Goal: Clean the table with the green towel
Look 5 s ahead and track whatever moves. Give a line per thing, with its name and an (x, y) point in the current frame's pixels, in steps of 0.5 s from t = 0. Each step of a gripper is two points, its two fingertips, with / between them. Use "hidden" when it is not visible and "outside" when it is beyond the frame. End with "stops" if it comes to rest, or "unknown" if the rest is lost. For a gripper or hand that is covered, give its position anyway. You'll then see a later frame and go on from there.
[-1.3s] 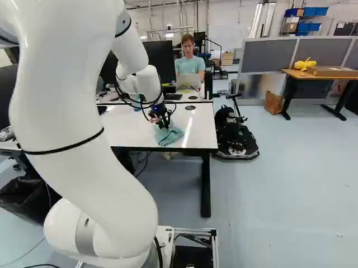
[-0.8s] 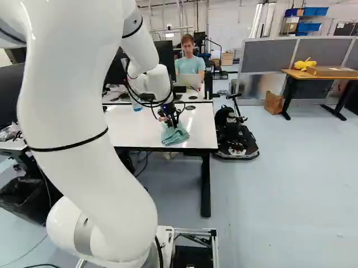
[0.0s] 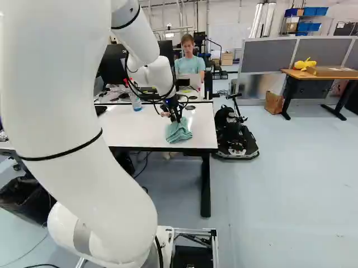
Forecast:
green towel: (178, 131) (177, 131) (177, 132) (178, 132) (186, 132) (194, 132) (201, 133) (200, 136) stops
robot's right gripper: (179, 124)/(181, 124) (178, 123)/(180, 123) (178, 125)/(180, 125) (179, 125)/(182, 125) (188, 125)/(190, 125) (197, 125)/(199, 125) (204, 125)/(207, 125) (197, 122)/(214, 126) (194, 120)/(217, 125) (193, 120)/(216, 125) (190, 121)/(213, 125)

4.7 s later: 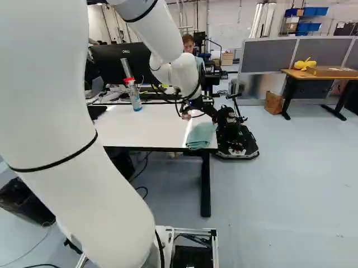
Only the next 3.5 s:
robot's right gripper: (192, 121)/(215, 125) (188, 121)/(211, 125) (182, 122)/(205, 125) (174, 123)/(197, 126) (165, 125)/(188, 126) (159, 127)/(183, 127) (154, 128)/(179, 128) (153, 128)/(178, 128)

